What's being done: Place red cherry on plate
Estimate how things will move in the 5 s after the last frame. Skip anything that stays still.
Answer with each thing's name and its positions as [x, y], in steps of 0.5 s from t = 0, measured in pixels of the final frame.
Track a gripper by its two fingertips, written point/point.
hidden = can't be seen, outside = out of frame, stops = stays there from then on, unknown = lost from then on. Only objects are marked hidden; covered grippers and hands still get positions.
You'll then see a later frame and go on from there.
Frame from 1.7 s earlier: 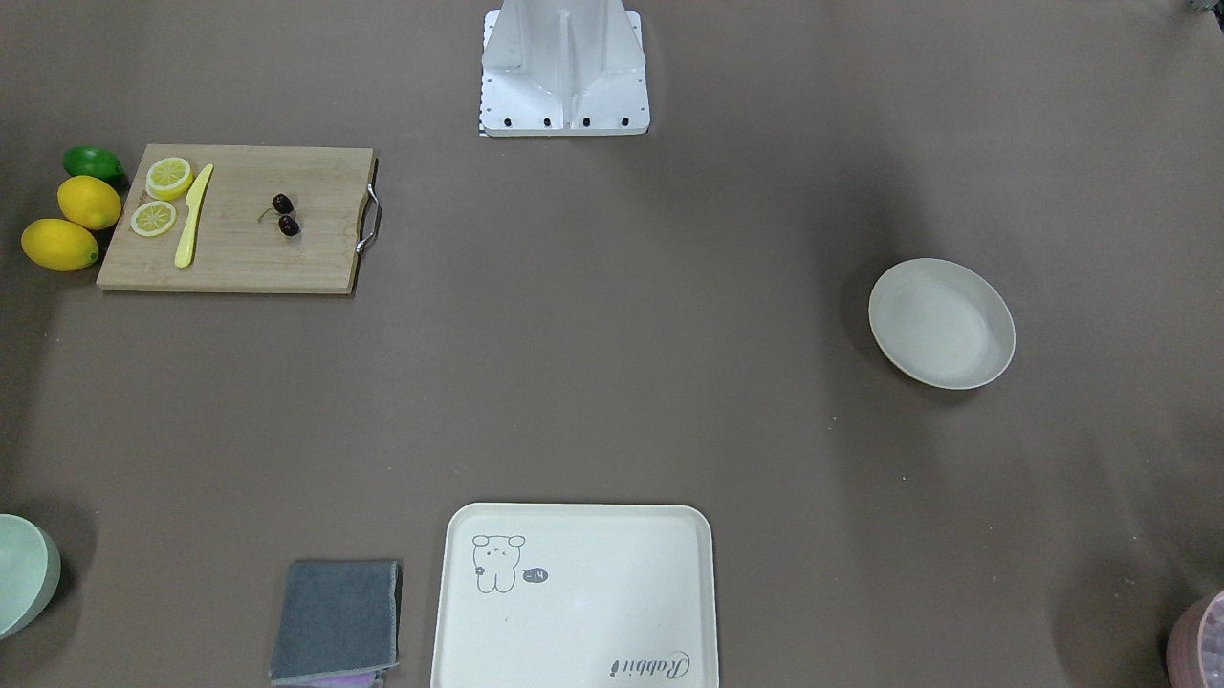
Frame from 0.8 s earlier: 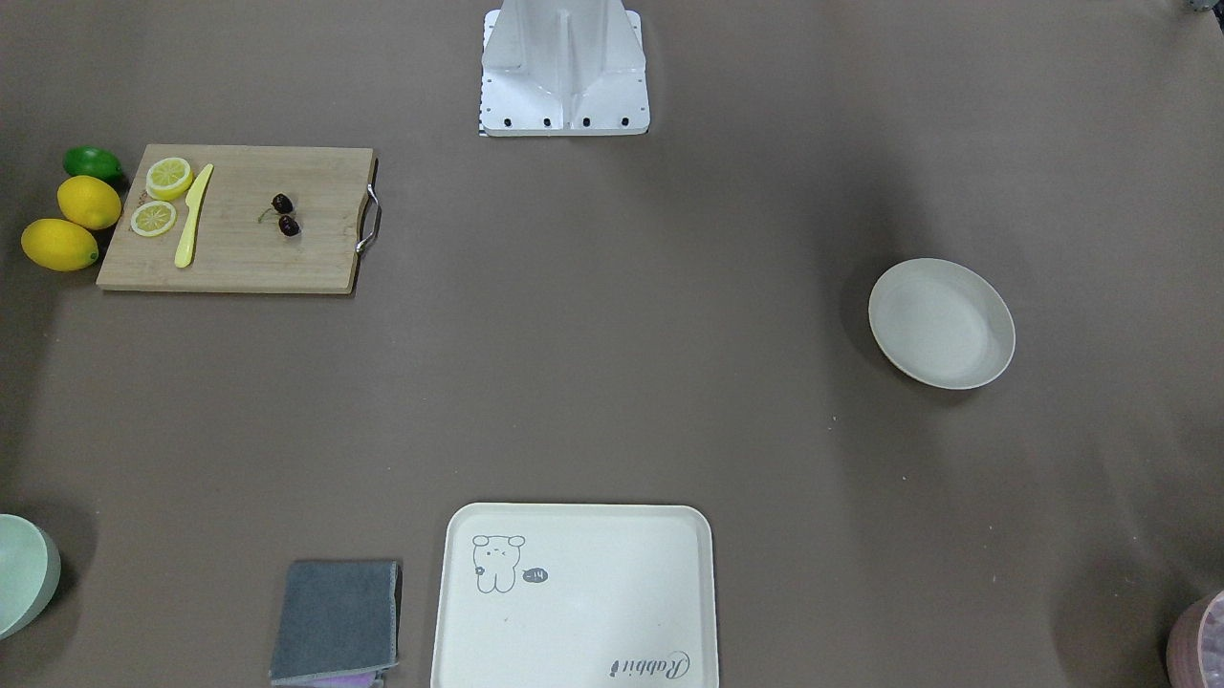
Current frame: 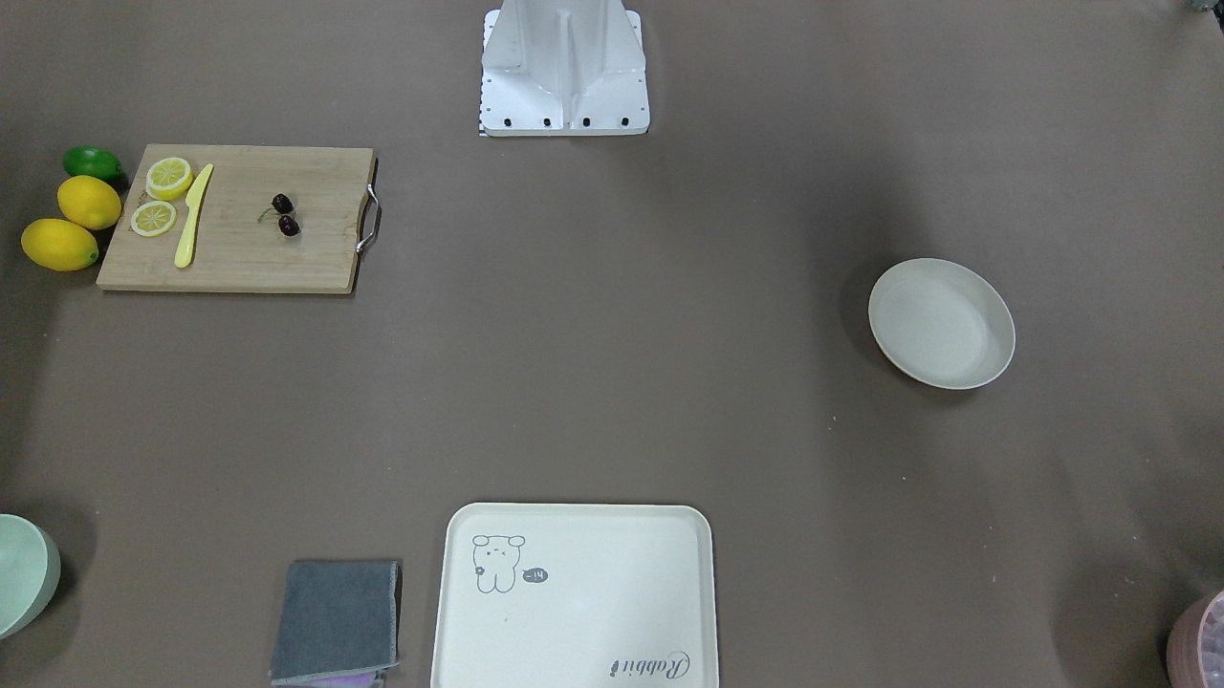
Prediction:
round cream plate: [941, 323] [941, 323] [941, 323] [941, 323] [941, 323] [941, 323] [941, 323] [940, 323] [922, 318] [904, 313] [838, 320]
robot's left gripper: outside/[1214, 269] [1171, 299]/[1123, 271] [1117, 335]/[1069, 309] [1086, 351]/[1036, 326] [1056, 356]/[1007, 332] [1038, 354]/[990, 331] [1023, 344]/[986, 326] [1013, 338]/[1002, 332] [1012, 337]/[1010, 336] [976, 329]/[974, 328] [884, 342]/[882, 341]

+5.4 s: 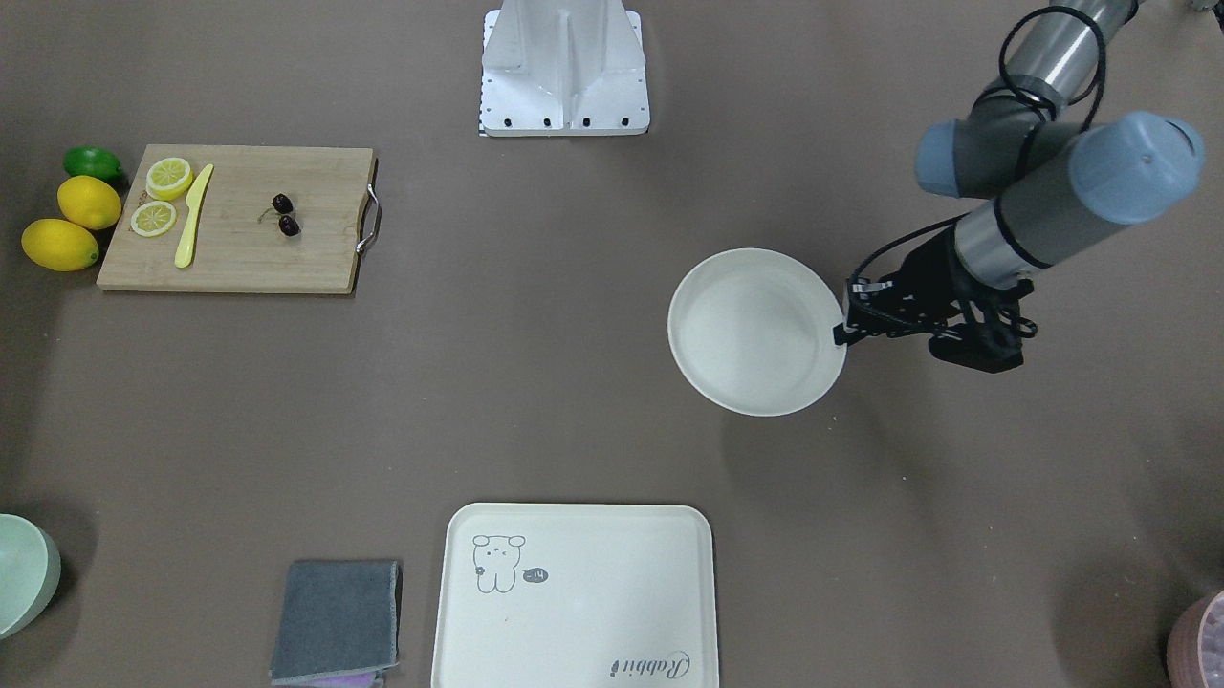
round cream plate: [757, 331] [674, 327] [597, 323] [597, 328] stops
robot's left gripper: [764, 329]/[762, 328] [688, 310]/[686, 310] [674, 326]/[672, 326] [686, 338]/[659, 334] [773, 335]/[709, 322] [958, 348]/[895, 333] [1093, 359]/[1035, 346] [1121, 351]/[1067, 333] [1200, 338]/[1151, 318] outside/[1184, 317] outside/[1184, 318]

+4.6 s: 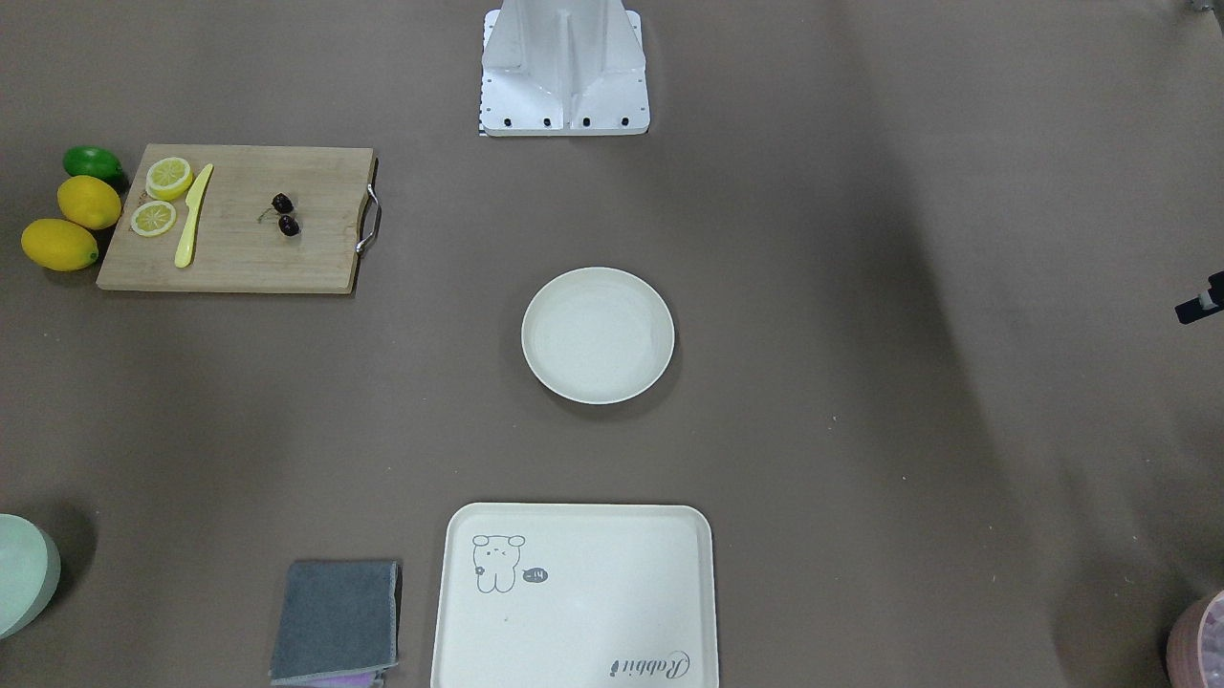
robot's left gripper: outside/[1183, 317] outside/[1184, 317] outside/[1185, 316] [1207, 353]/[1159, 331] [1190, 363]/[1140, 341] [1184, 379]/[1133, 356] [1173, 385]/[1122, 361] stops
robot's right gripper: outside outside [60, 133]/outside [87, 140]/outside [155, 131]/[65, 127] [190, 144]/[105, 137] [230, 190]/[152, 182] [261, 199]/[186, 189] [290, 205]/[221, 198] [290, 215]/[226, 208] [295, 215]/[238, 208]

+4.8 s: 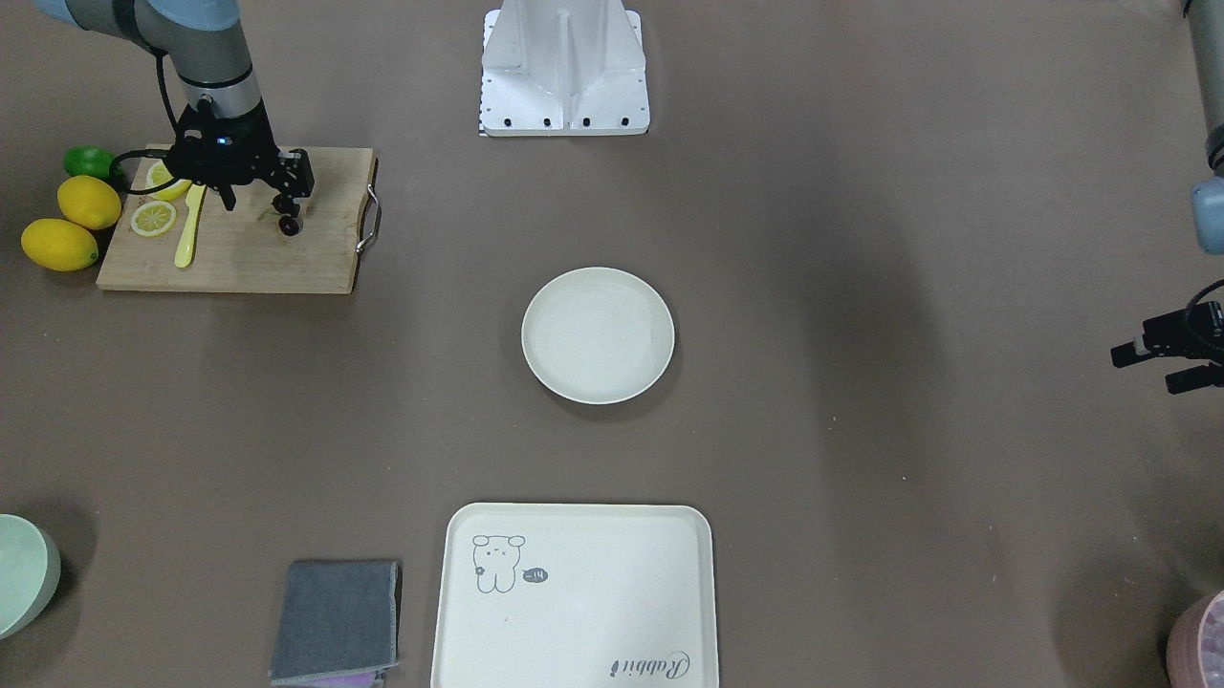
pair of dark red cherries: [283, 214] [282, 214] [280, 214] [275, 209] [266, 200] [258, 190] [249, 148] [284, 132] [400, 165] [494, 209] [572, 265]
robot's right gripper: [294, 215]/[234, 208] [291, 216]/[251, 211] [290, 215]/[263, 212] [289, 214]/[270, 211] [285, 204]/[276, 203] [252, 174]/[241, 173] [223, 116]/[211, 115] [284, 113]/[271, 112] [422, 156]/[410, 154] [530, 207]/[519, 206] [585, 271]/[575, 269]

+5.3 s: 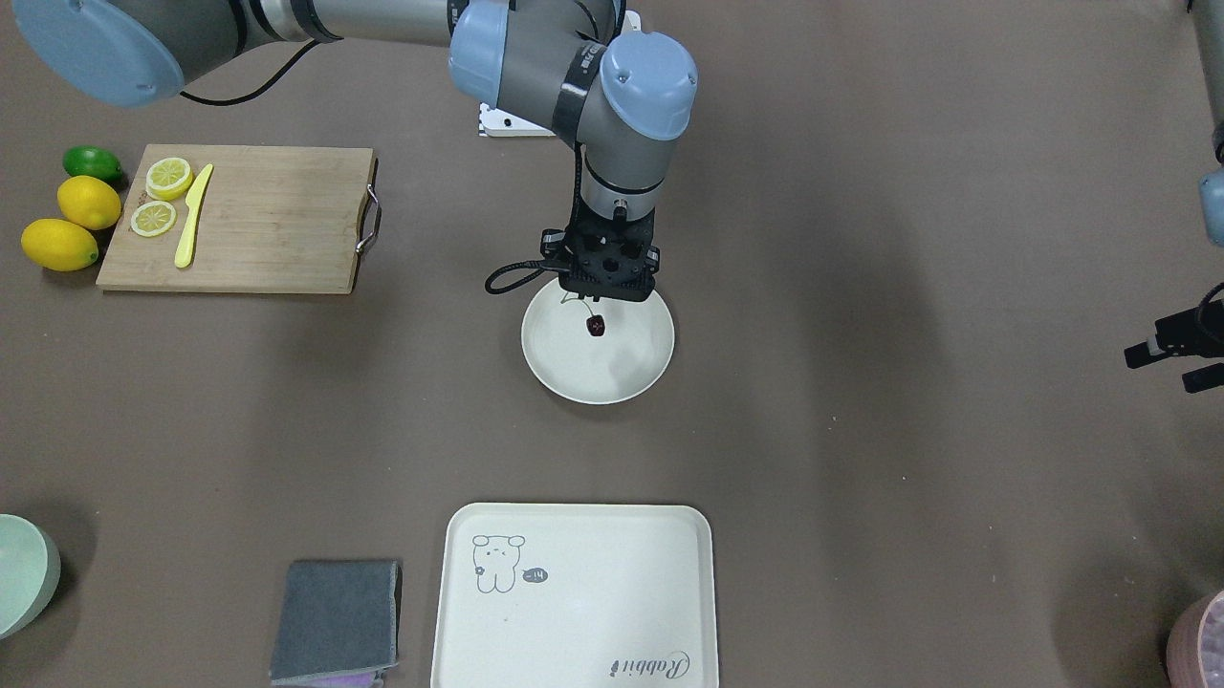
robot's left gripper: [1186, 384]/[1131, 361] [1188, 384]/[1133, 361] [1188, 384]/[1133, 361] [1188, 384]/[1133, 360] [1188, 383]/[1132, 360] [1192, 385]/[1135, 361] [1199, 385]/[1139, 366] [1221, 384]/[1158, 369] outside outside outside
robot's right gripper: [592, 297]/[582, 296] [592, 314]/[582, 313] [600, 315]/[583, 313] [629, 305]/[564, 295] [528, 239]/[449, 232] [322, 236]/[229, 232] [98, 265]/outside outside outside outside outside

